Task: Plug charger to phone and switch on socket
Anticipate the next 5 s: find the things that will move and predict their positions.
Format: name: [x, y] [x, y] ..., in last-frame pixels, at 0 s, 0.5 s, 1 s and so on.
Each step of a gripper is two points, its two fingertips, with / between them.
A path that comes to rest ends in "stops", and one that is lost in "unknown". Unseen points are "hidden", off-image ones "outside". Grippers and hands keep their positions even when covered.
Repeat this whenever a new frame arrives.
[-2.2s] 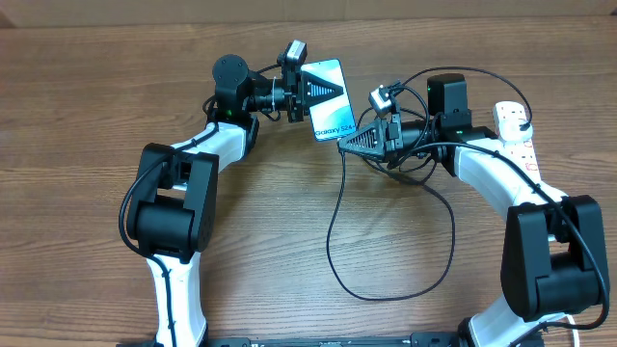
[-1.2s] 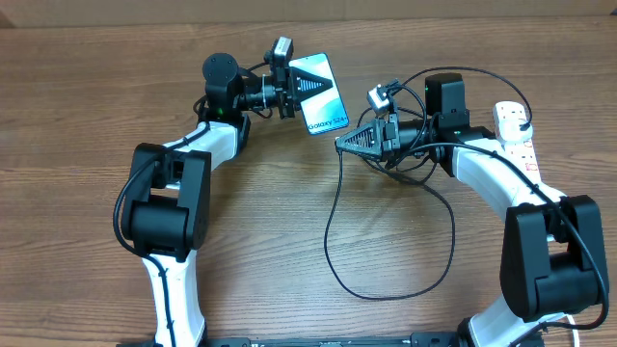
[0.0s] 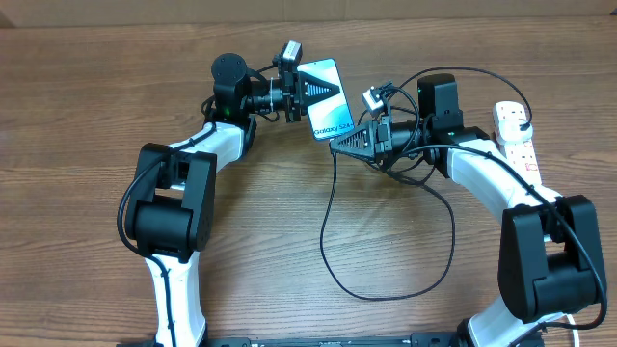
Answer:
Galaxy smartphone: [325, 99] [325, 99] [324, 98] [324, 97] [321, 96] [295, 87] [298, 92] stops
black charger cable plug: [334, 147] [335, 145] [335, 145] [335, 143] [336, 145] [344, 164] [344, 180] [340, 182] stops
robot's left gripper: [339, 92]/[339, 91] [338, 92]/[338, 91] [338, 91]/[338, 91] [338, 89]/[338, 89] [337, 89]/[337, 88] [306, 79]/[306, 78] stops
robot's right gripper: [333, 146]/[333, 146] [336, 144]/[336, 145] [335, 143]/[335, 143] [335, 140]/[335, 140] [335, 143]/[335, 143] [341, 165]/[341, 165] [324, 171]/[357, 172] [339, 178]/[368, 178] [334, 180]/[354, 180] [339, 184]/[351, 184] [344, 185]/[344, 185]

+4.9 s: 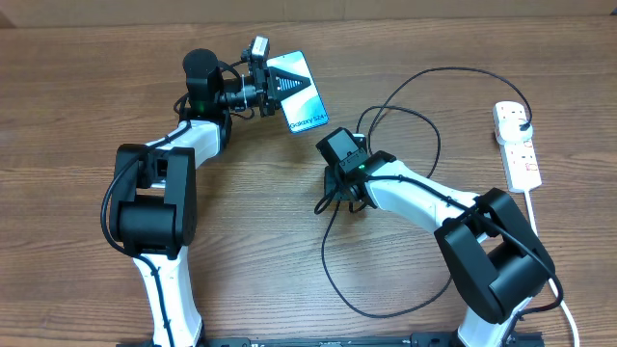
black charger cable plug: [340, 185] [335, 183] [319, 157] [320, 157] [319, 151] stops
robot's left gripper: [308, 83]/[308, 83] [304, 86]/[304, 86] [304, 88]/[305, 87] [310, 80]/[310, 80] [320, 83]/[321, 83] [321, 90]/[321, 90] stops
robot's right gripper: [343, 184]/[343, 184] [335, 180]/[335, 180] [322, 163]/[322, 163] [322, 164]/[322, 164] [320, 158]/[320, 158] stops

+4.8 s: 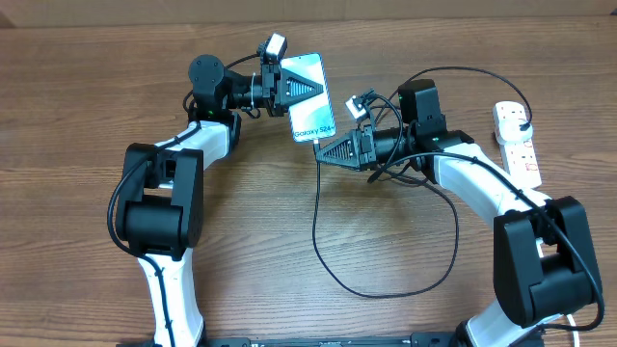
Galaxy smartphone: [308, 97] [308, 97] [308, 97] [310, 96] [314, 96] [317, 95] [319, 96] [335, 121] [345, 143] [307, 122] [300, 128]
black charger cable plug: [317, 148] [317, 147] [317, 146] [319, 146] [322, 146] [325, 146] [329, 146] [337, 170] [338, 192] [307, 171] [309, 170]
robot's left gripper: [322, 90]/[322, 90] [322, 90]/[322, 89] [322, 90]/[322, 89] [328, 93]/[328, 93] [331, 91]/[332, 91] [333, 90]/[333, 90] [334, 91]/[334, 90] [335, 91]/[335, 90] [361, 139]/[361, 139] [323, 117]/[323, 116] [302, 110]/[302, 109]
robot's right gripper: [319, 157]/[319, 157] [319, 154]/[319, 154] [318, 149]/[318, 149] [319, 150]/[319, 150] [323, 147]/[323, 147] [325, 145]/[325, 145] [327, 144]/[327, 144] [331, 142]/[331, 142] [364, 102]/[370, 115] [391, 107]/[398, 121] [381, 130]/[396, 143]

